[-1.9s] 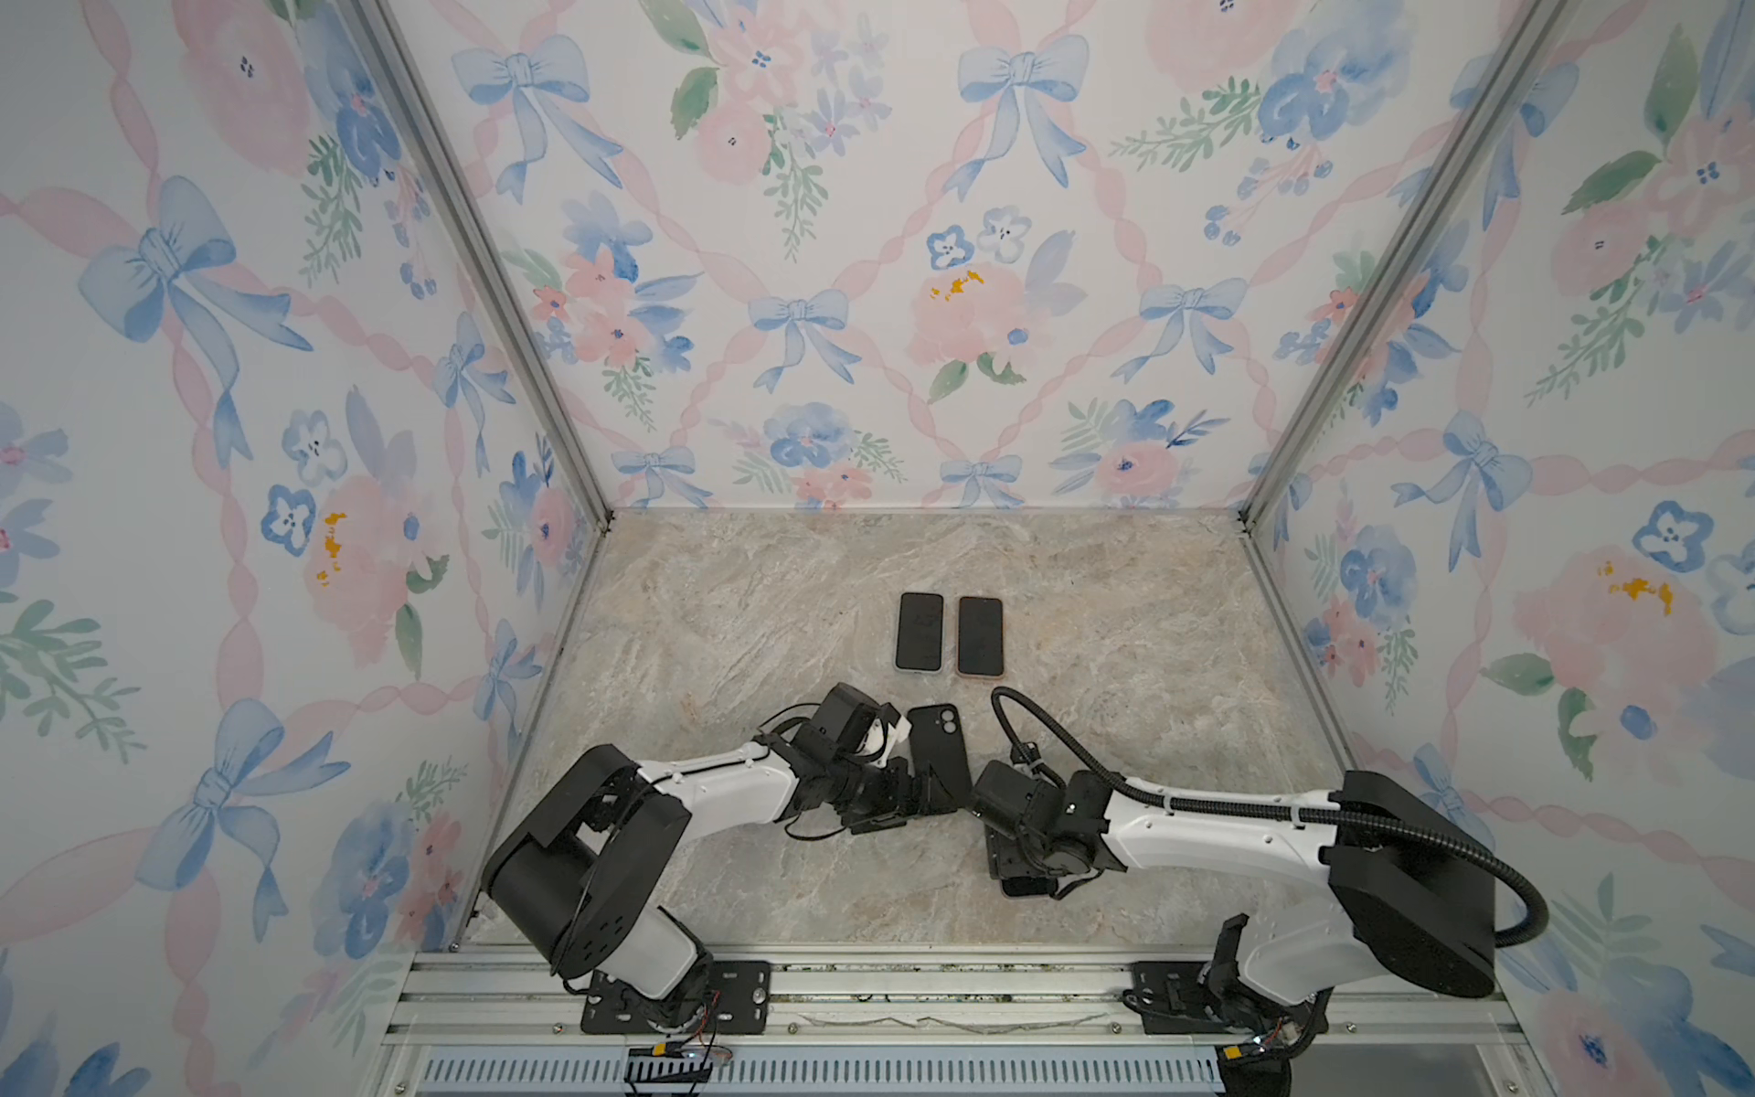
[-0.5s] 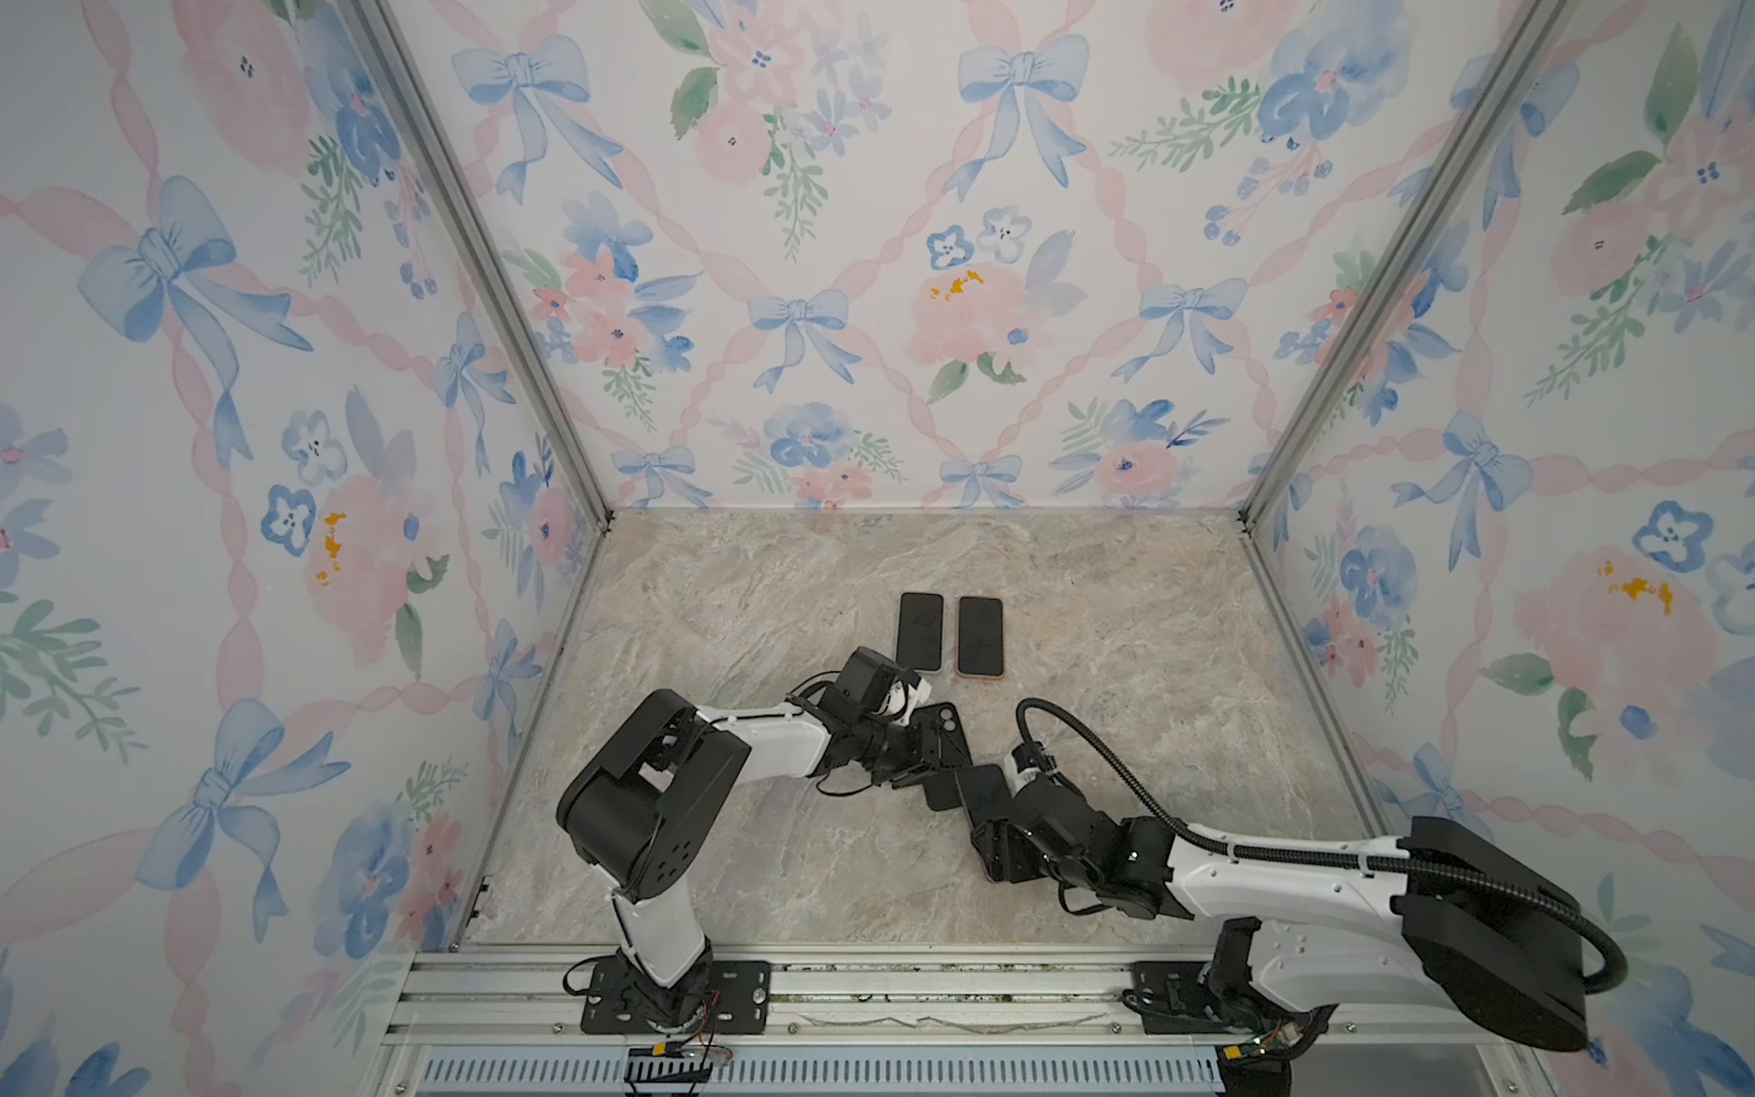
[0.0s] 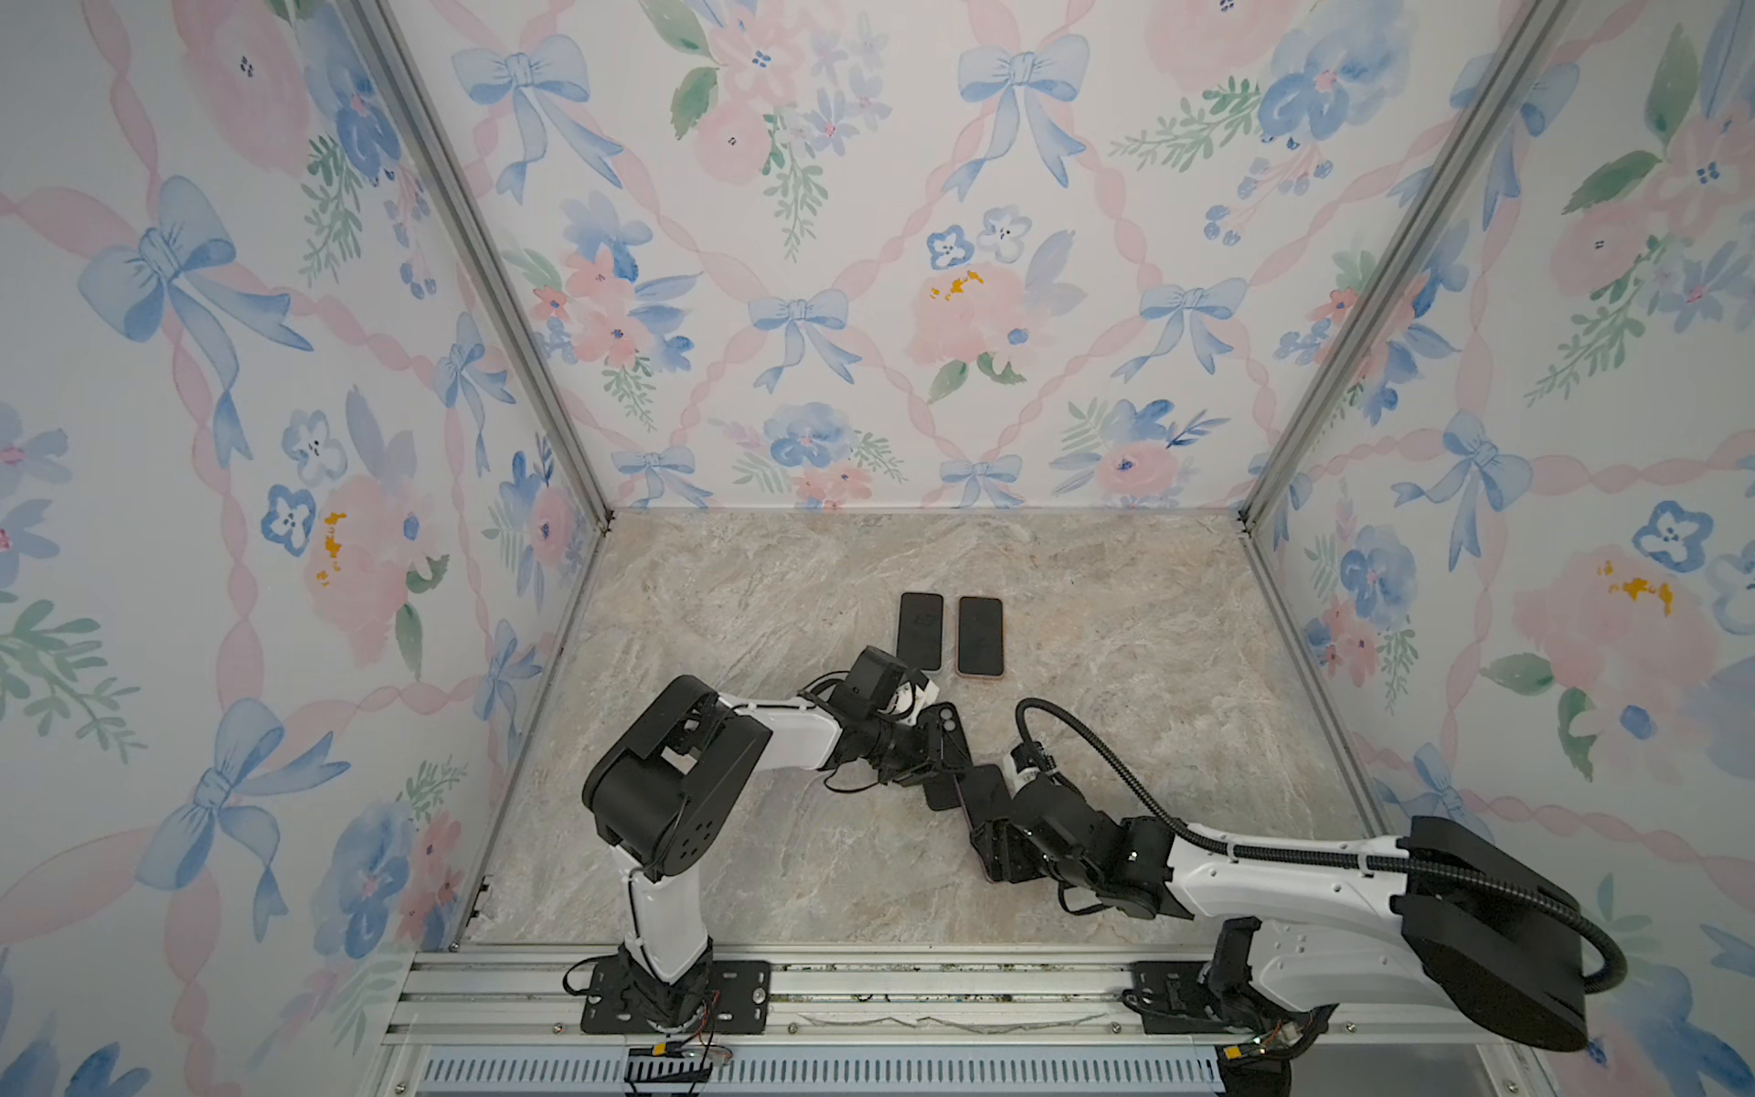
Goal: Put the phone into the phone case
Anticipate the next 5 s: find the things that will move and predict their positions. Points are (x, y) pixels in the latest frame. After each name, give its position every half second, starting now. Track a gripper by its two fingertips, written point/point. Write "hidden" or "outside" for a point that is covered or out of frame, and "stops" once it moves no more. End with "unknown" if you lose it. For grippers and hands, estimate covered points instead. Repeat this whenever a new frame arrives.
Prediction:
black phone: (995, 820) (995, 820) (995, 820) (995, 820) (995, 820) (998, 751) (1006, 730) (1014, 708) (1021, 710) (1031, 724) (1035, 740)
robot's left gripper: (955, 774)/(970, 768) (959, 774)/(968, 770) (962, 776)/(970, 773) (965, 774)/(968, 773) (966, 768)/(967, 767) (961, 710)/(963, 709) (959, 693)/(960, 692) (963, 675)/(963, 674) (961, 674)/(962, 672) (951, 697)/(962, 681) (916, 685)/(950, 677)
robot's right gripper: (974, 839)/(1017, 831) (974, 840)/(1017, 831) (975, 838)/(1019, 829) (976, 836)/(1019, 828) (987, 826)/(1045, 815) (1028, 767)/(1073, 781) (1049, 744)/(1066, 771) (1046, 728)/(1050, 747) (1048, 720)/(1049, 726) (1057, 725)/(1058, 728) (1065, 754)/(1067, 757)

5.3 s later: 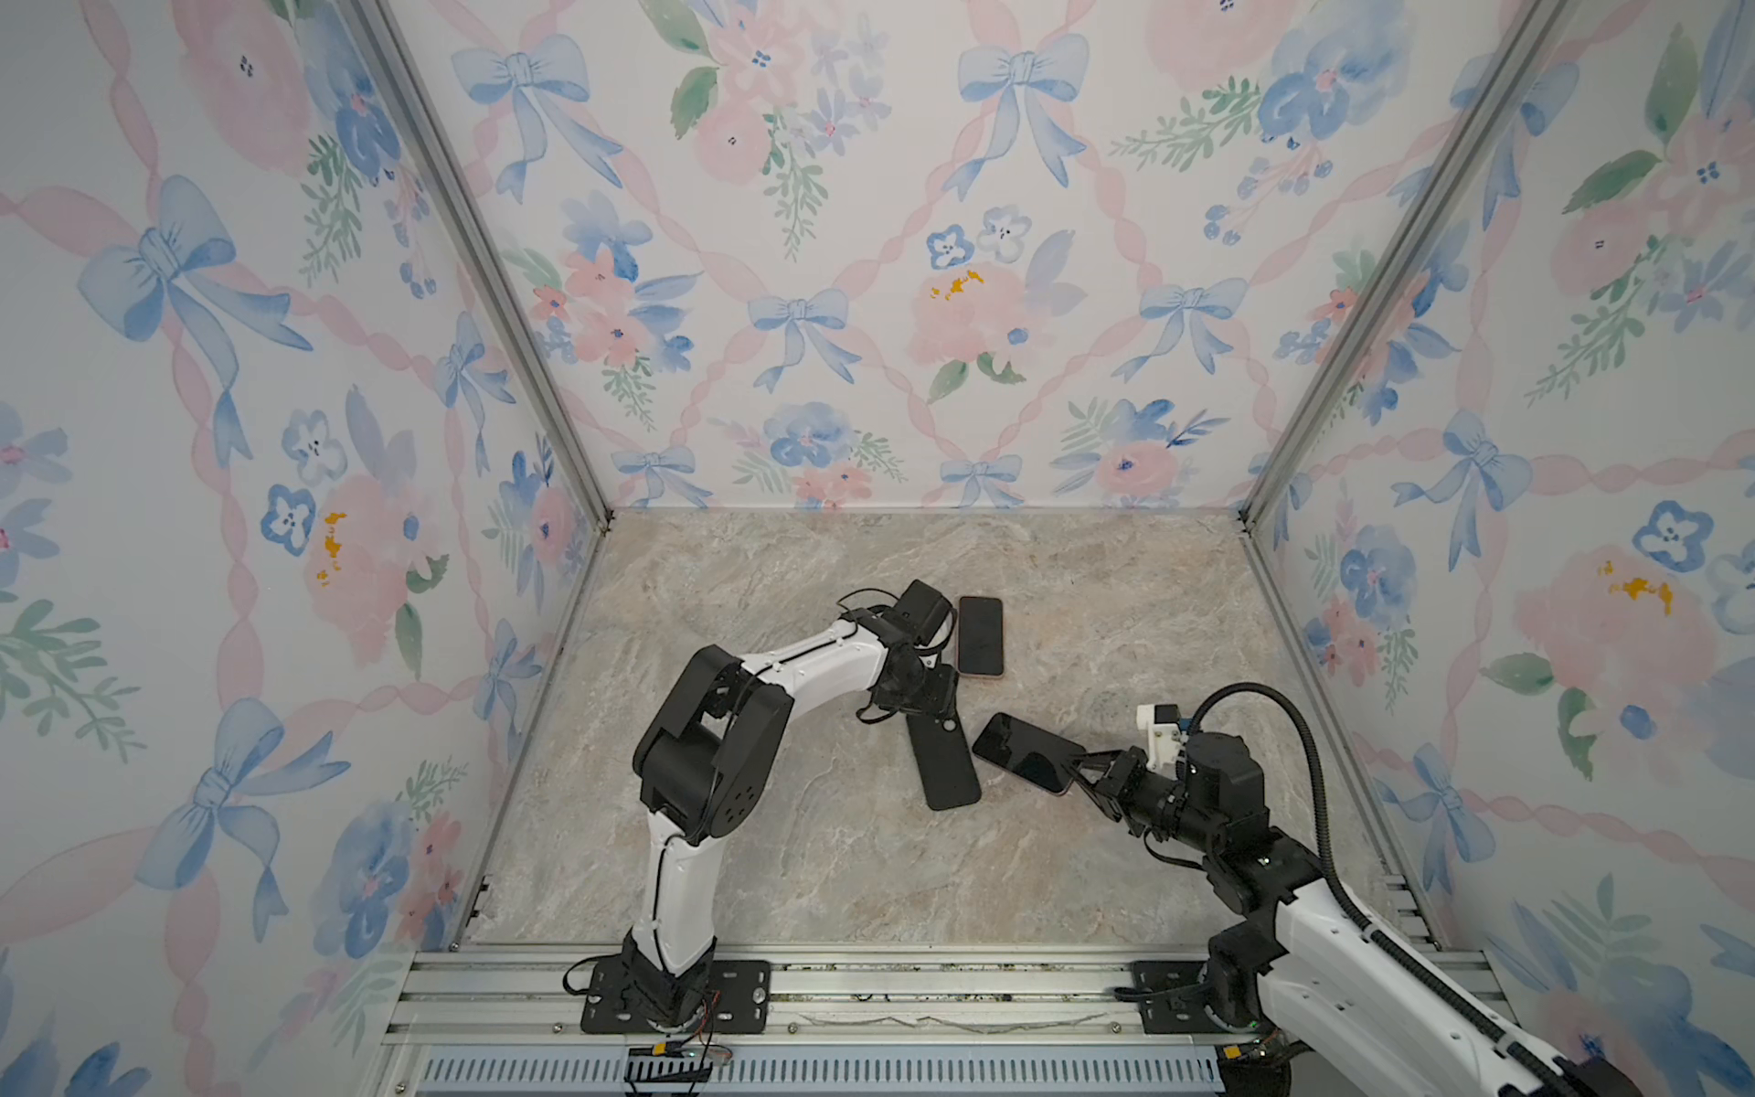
black phone: (1031, 751) (1031, 757) (1039, 749) (1036, 754) (1023, 757) (994, 755) (973, 756) stops
robot's left gripper: (917, 703)/(953, 709) (913, 706)/(933, 713) (913, 718)/(919, 720) (909, 752)/(914, 752) (913, 757)/(933, 755) (899, 747)/(926, 740) (906, 752)/(931, 744) stops
robot's right gripper: (1064, 759)/(1065, 762) (1063, 762)/(1065, 765) (1069, 754)/(1071, 757) (1064, 757)/(1066, 760) (1053, 756)/(1054, 758) (1027, 754)/(1029, 757) (1010, 752)/(1012, 755) (1002, 746)/(1004, 748) (997, 745)/(999, 748) (993, 745)/(995, 747) (989, 756)/(998, 762)

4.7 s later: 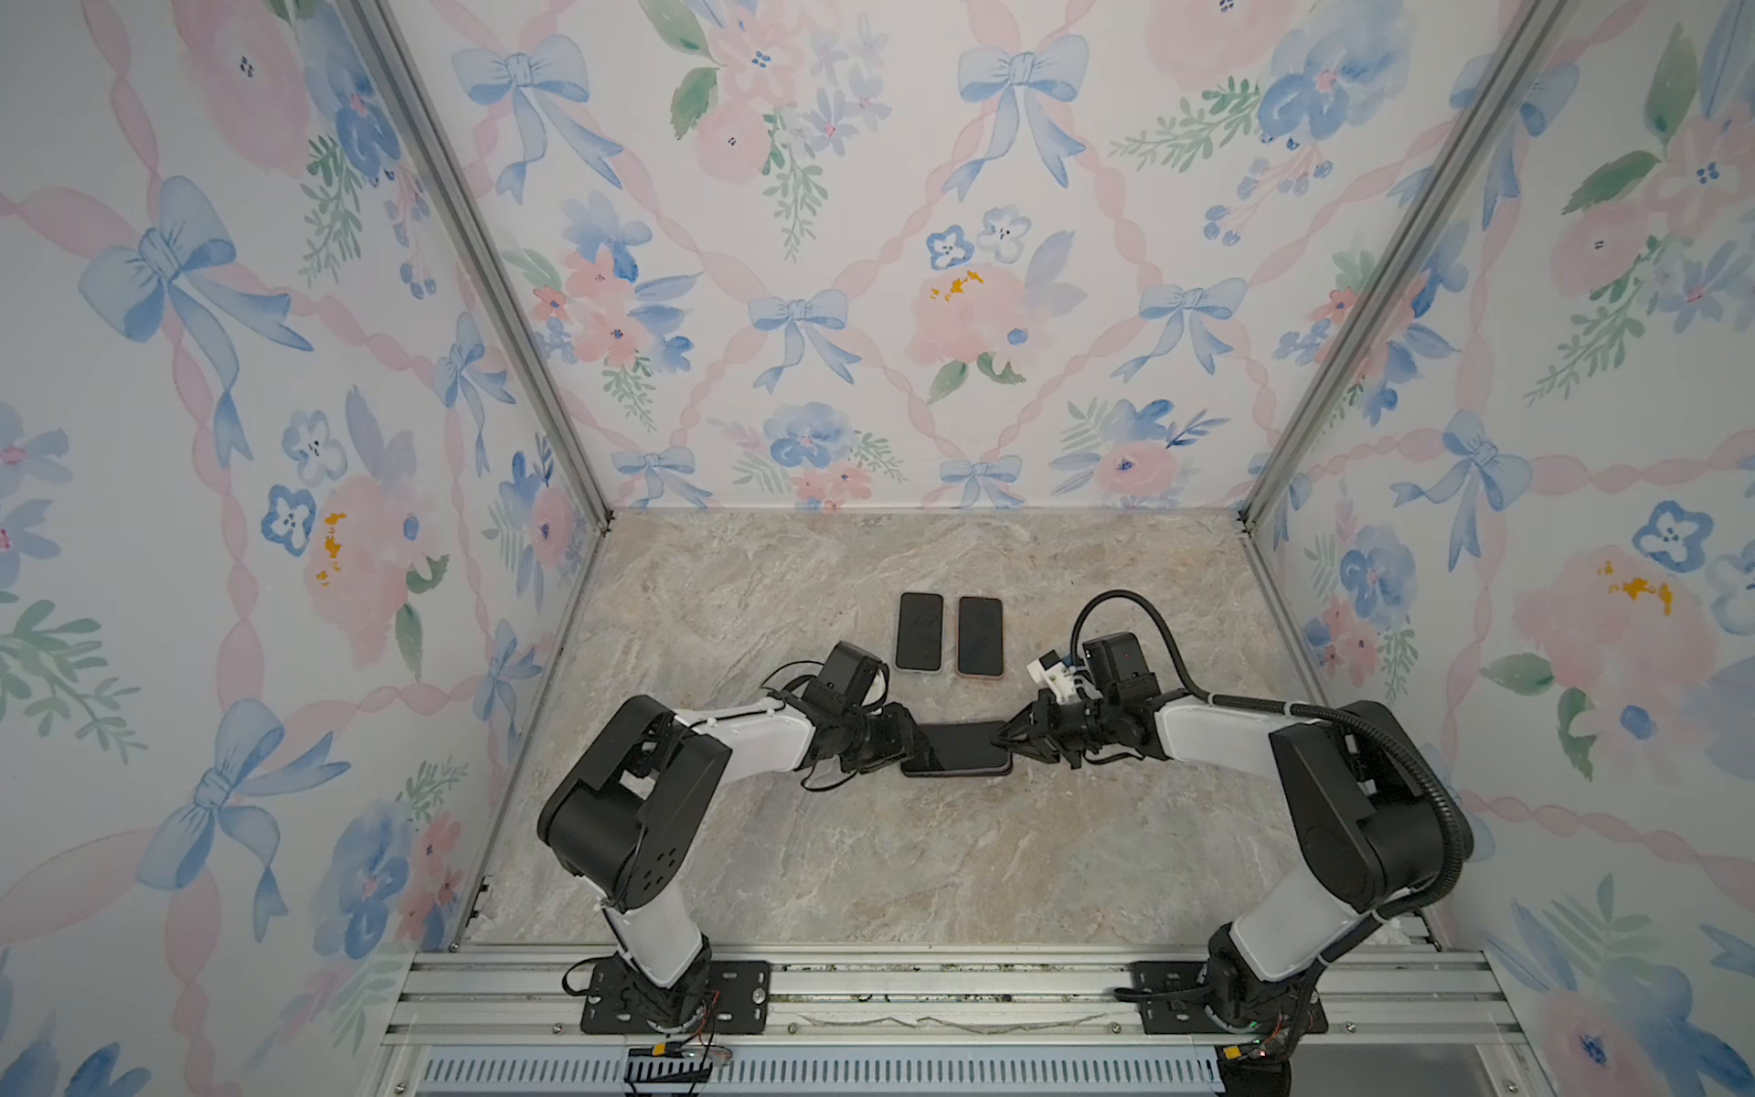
robot's right gripper: (991, 742)/(993, 744) (990, 759)/(1004, 768) (994, 747)/(1027, 758) (1012, 771)/(1038, 775) (1008, 777)/(1022, 779) (1009, 776)/(1018, 777) (1006, 778)/(1014, 780) stops

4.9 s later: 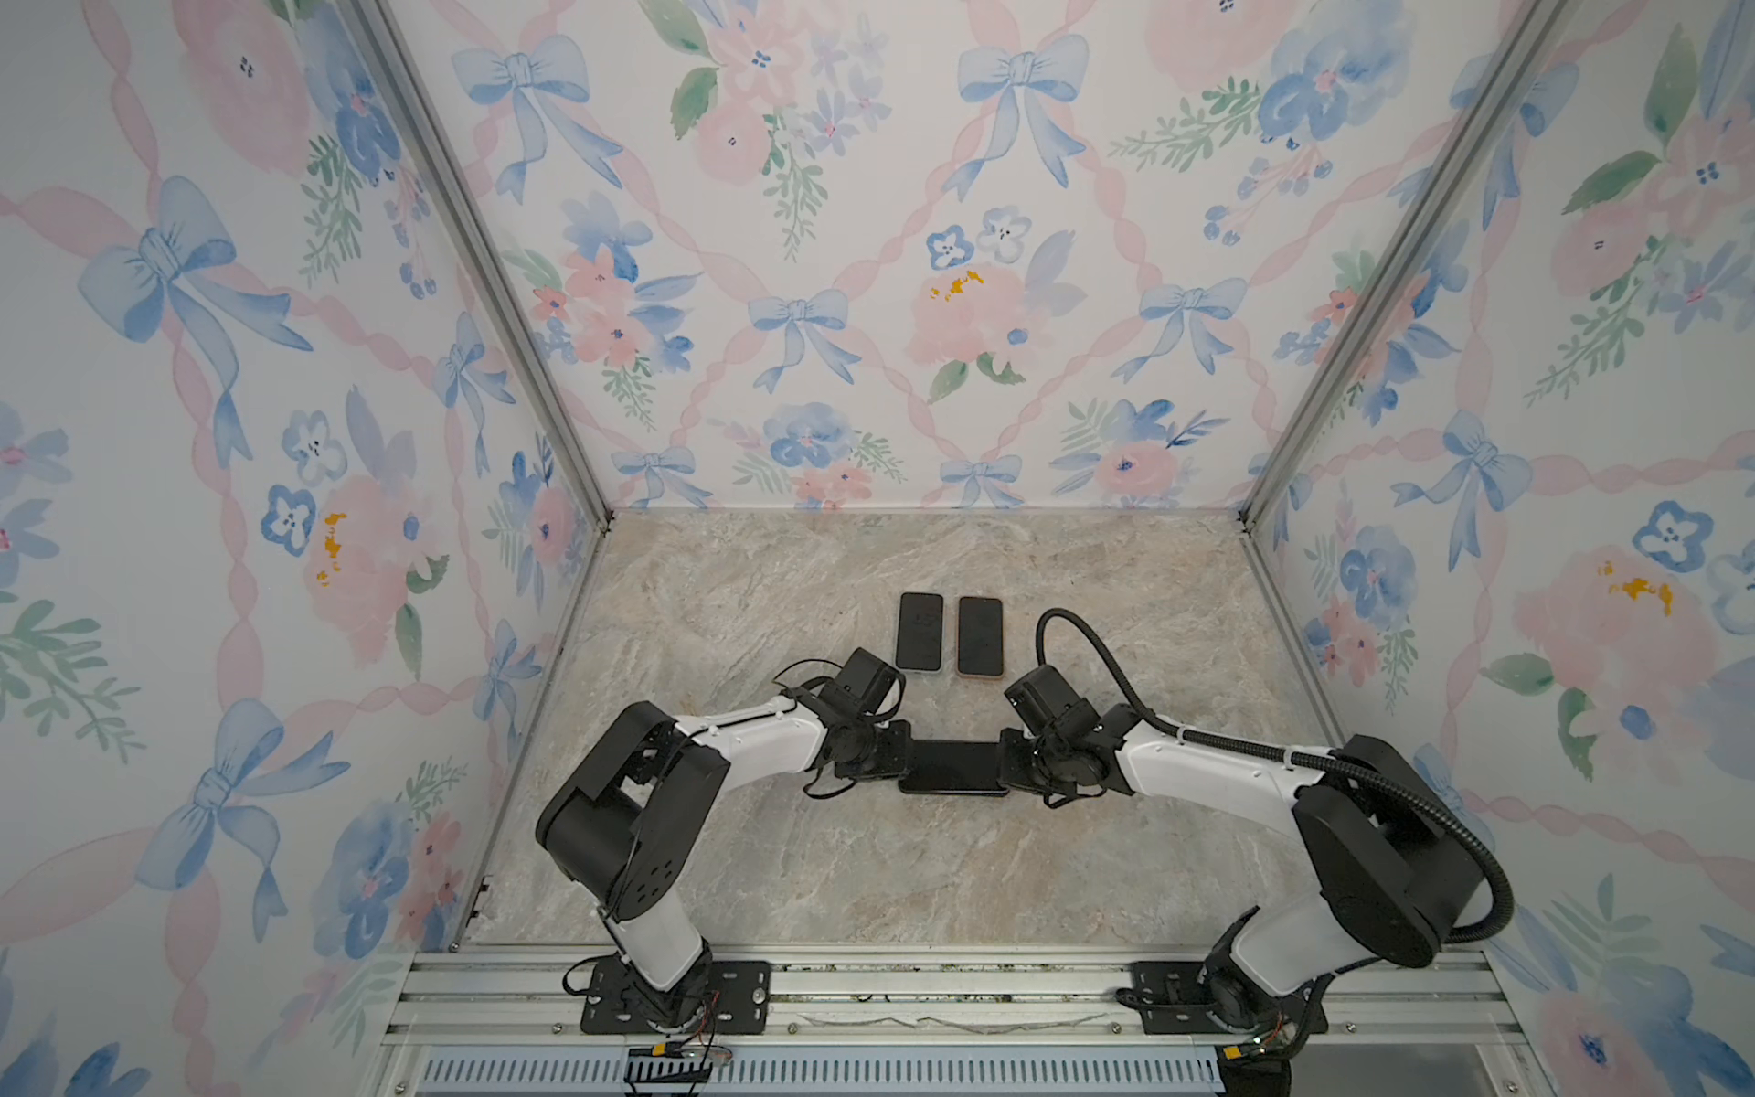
black phone: (954, 765) (962, 773) (962, 779) (978, 776) stops
black phone case: (954, 768) (962, 776) (962, 779) (978, 776) stops
robot's left gripper: (902, 770)/(918, 769) (905, 793)/(939, 792) (915, 820)/(951, 818) (951, 796)/(966, 795) (946, 790)/(960, 788) (948, 806)/(964, 805) stops
robot's right gripper: (995, 773)/(1006, 775) (981, 744)/(1013, 742) (965, 753)/(997, 750) (983, 792)/(1010, 791) (993, 792)/(1022, 799) (1000, 792)/(1028, 804) (991, 792)/(1020, 804) stops

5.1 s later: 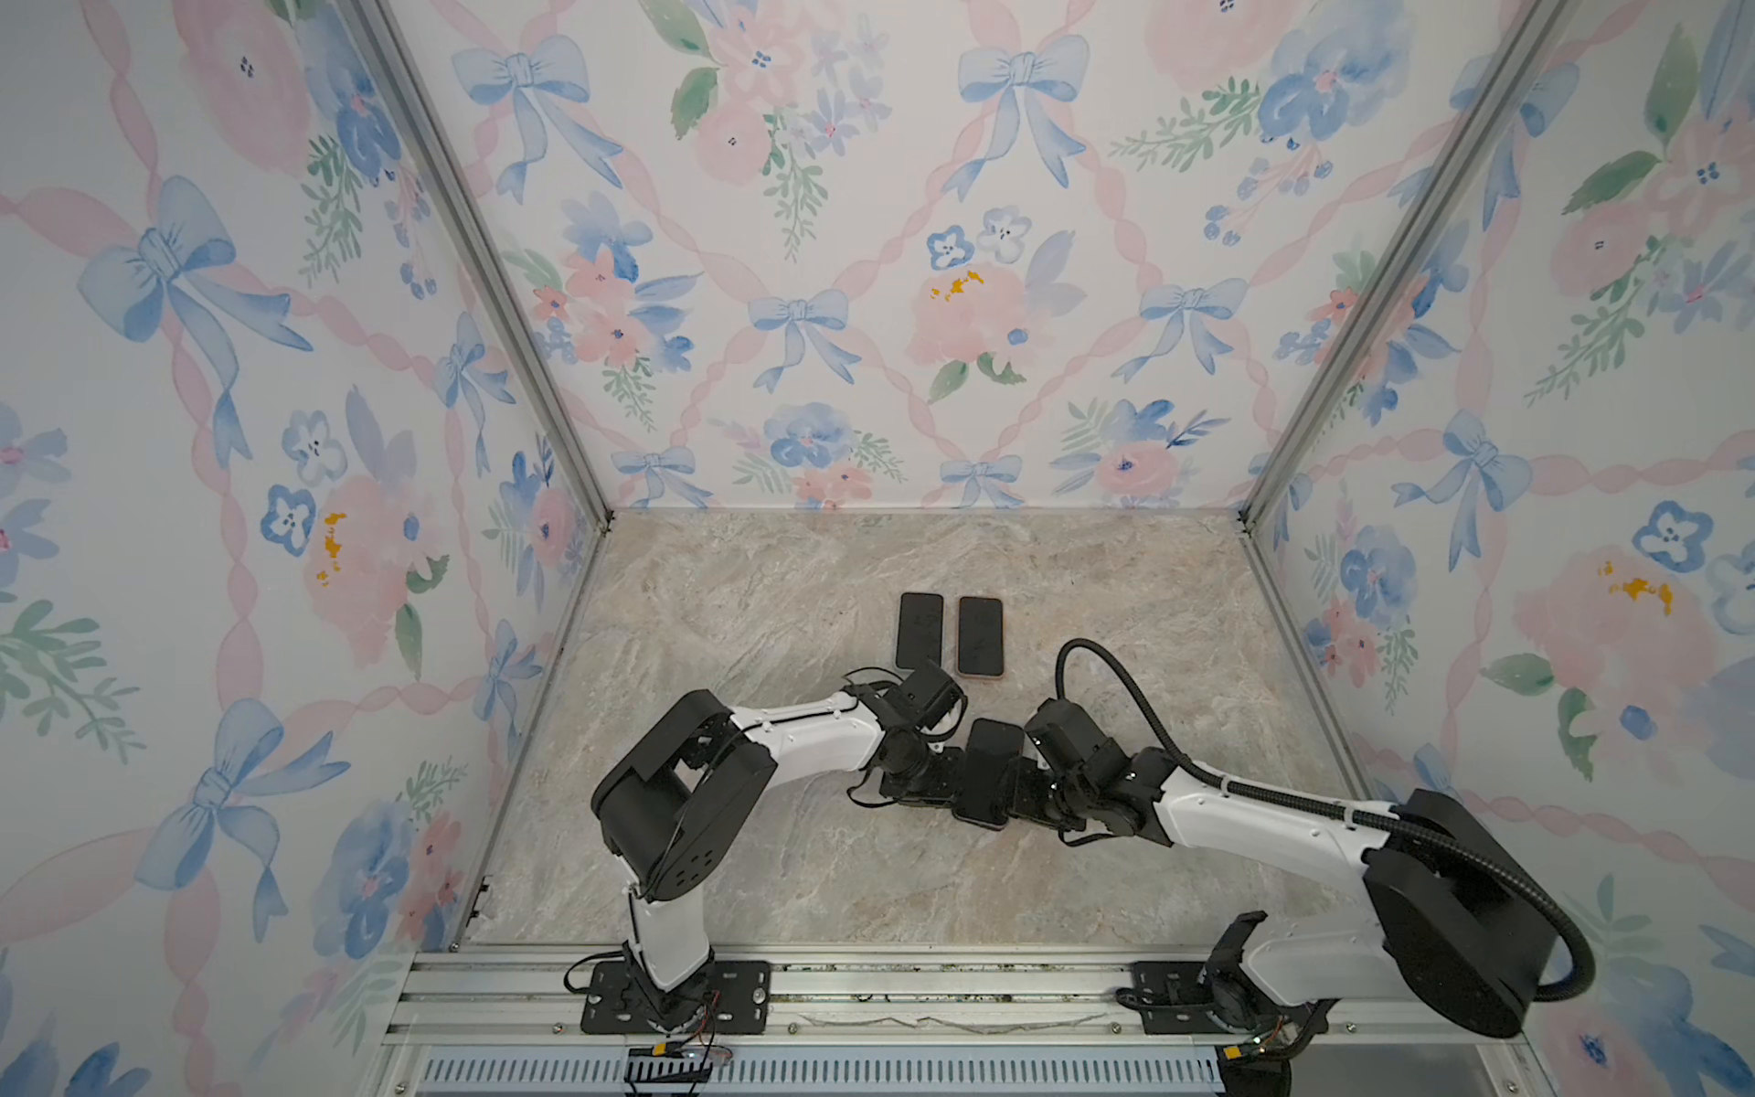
robot's left gripper: (946, 803)/(962, 804) (948, 810)/(972, 808) (975, 818)/(996, 816) (964, 802)/(984, 799) (971, 810)/(989, 806) (971, 810)/(989, 806) (969, 810)/(987, 805) (959, 814)/(977, 811) stops
robot's right gripper: (991, 795)/(1018, 802) (1009, 799)/(1035, 807) (1017, 809)/(1039, 815) (1020, 815)/(1032, 818) (1016, 813)/(1024, 815) (1016, 814)/(1021, 816) (1016, 813)/(1020, 814) (1022, 795)/(1035, 797) stops

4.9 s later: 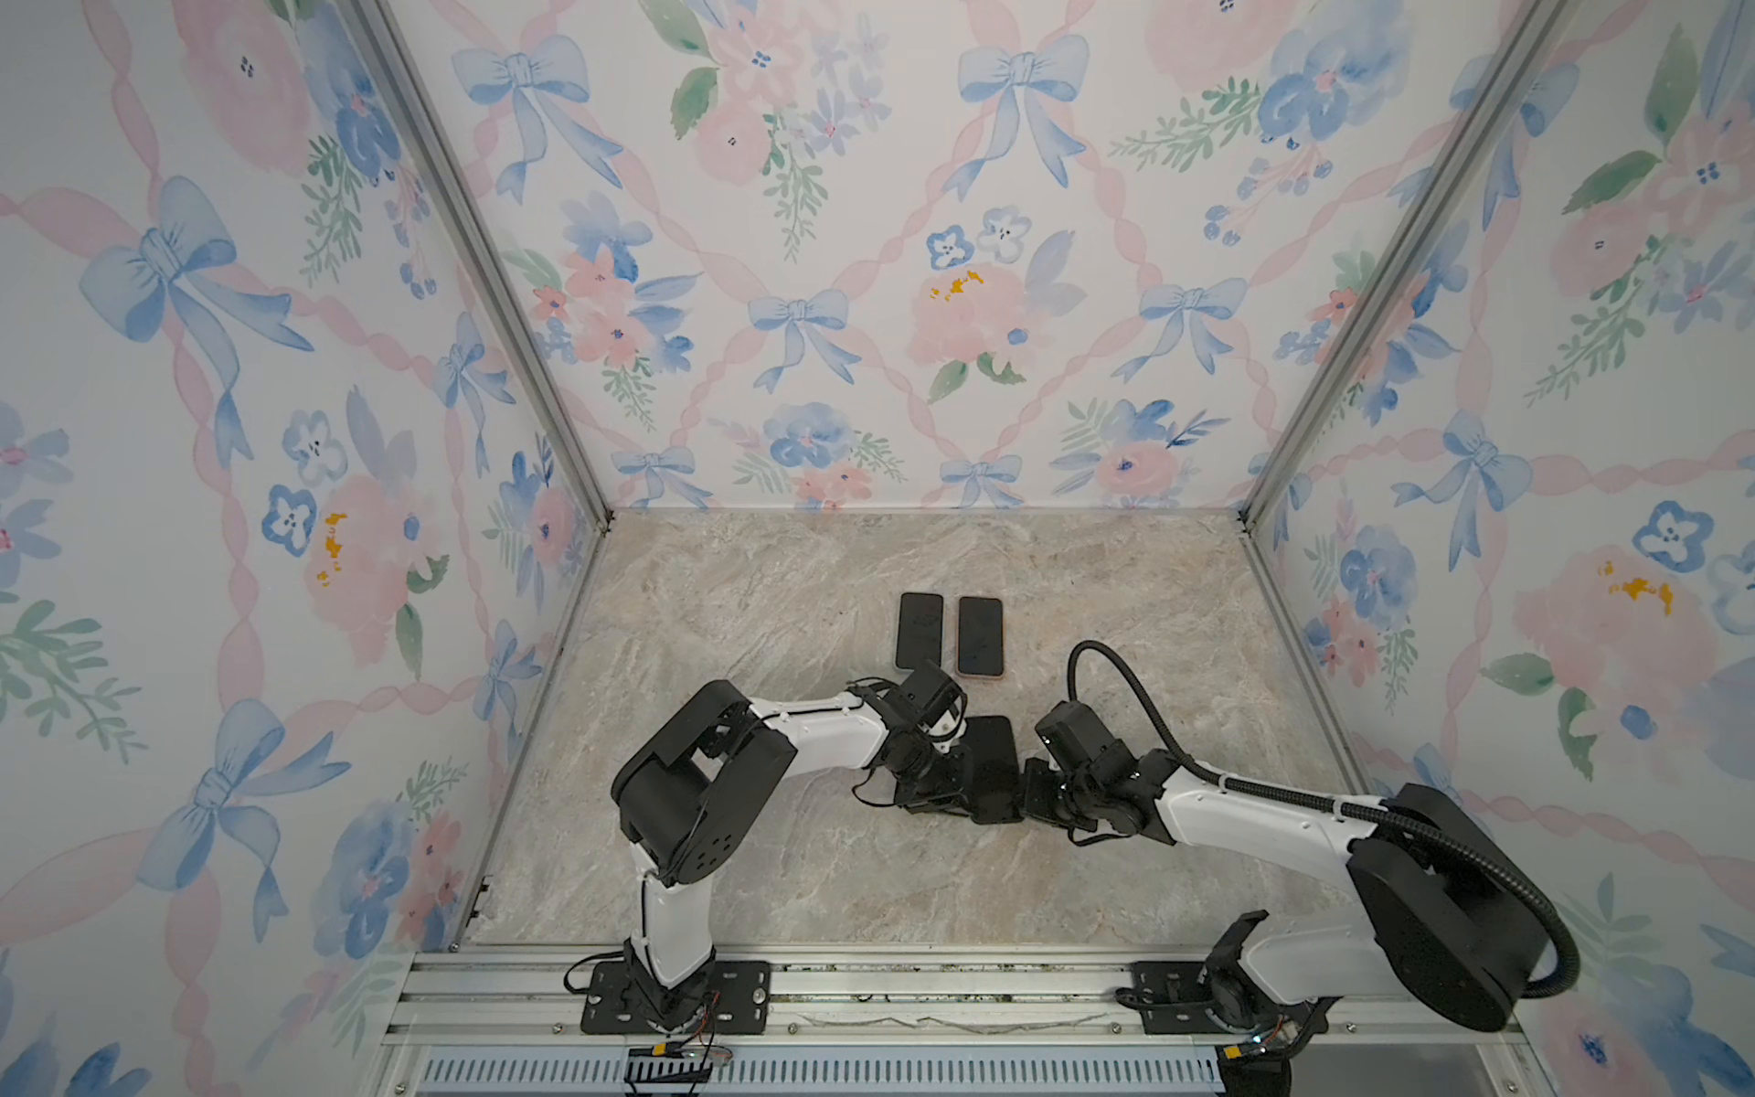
black phone: (993, 768) (993, 768) (993, 768) (993, 768) (993, 768) (993, 768) (993, 768) (993, 768) (1047, 649) (1060, 625) (1056, 632)
black phone case: (993, 771) (993, 771) (993, 771) (993, 771) (993, 771) (993, 771) (993, 771) (993, 771) (1047, 652) (1060, 628) (1056, 633)
robot's left gripper: (972, 814)/(978, 813) (968, 815)/(978, 813) (955, 737)/(974, 733) (963, 744)/(971, 742) (962, 743)/(967, 742) (922, 732)/(954, 726) (893, 742)/(934, 732) (892, 742)/(934, 732) (912, 695)/(953, 687) stops
robot's right gripper: (1012, 799)/(1021, 802) (1013, 800)/(1030, 805) (999, 740)/(1023, 745) (996, 737)/(1010, 740) (999, 735)/(1012, 738) (966, 762)/(1026, 764) (958, 780)/(1022, 780) (968, 777)/(1018, 777) (1039, 639)/(1087, 645) stops

